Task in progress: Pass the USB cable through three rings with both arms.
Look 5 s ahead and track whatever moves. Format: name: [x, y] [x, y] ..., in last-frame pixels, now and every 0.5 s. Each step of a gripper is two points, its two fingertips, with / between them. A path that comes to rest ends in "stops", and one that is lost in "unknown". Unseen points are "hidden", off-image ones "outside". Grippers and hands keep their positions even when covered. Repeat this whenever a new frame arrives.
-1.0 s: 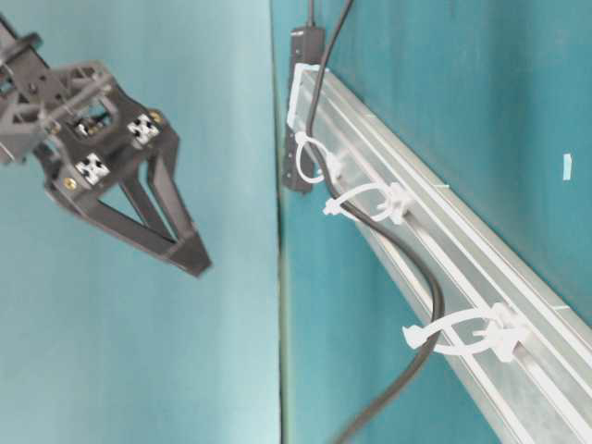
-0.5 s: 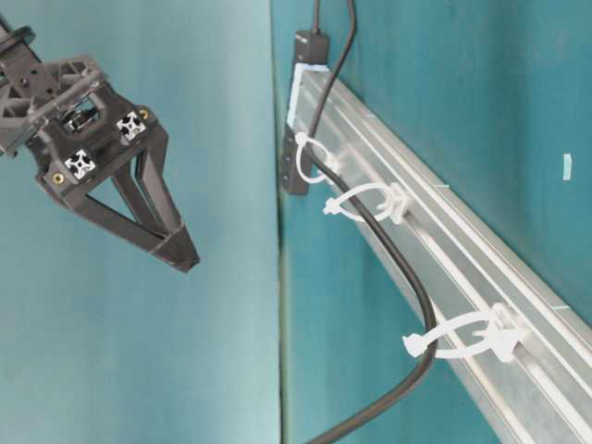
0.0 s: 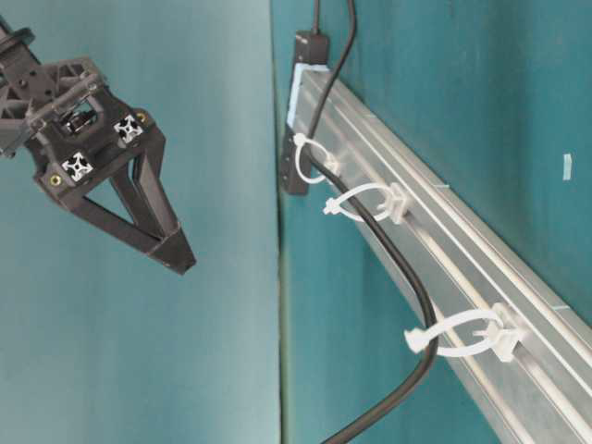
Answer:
black USB cable: [384, 238] [364, 227] stops
black gripper: [187, 270]/[191, 266] [186, 271]/[190, 267] [185, 273]/[189, 269] [140, 279]/[144, 275] [95, 270]/[99, 266] [52, 246]/[56, 242] [11, 196]/[15, 192] outside outside [14, 46]/[19, 44] [7, 30]/[11, 29]

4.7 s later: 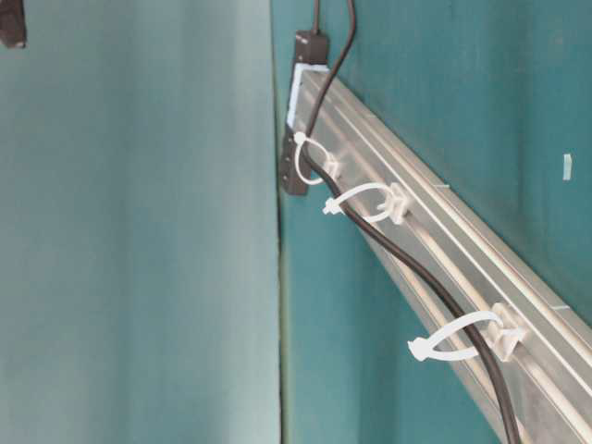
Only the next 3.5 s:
black gripper: [14, 46]/[19, 44] [2, 19]/[6, 17] outside outside outside outside outside outside

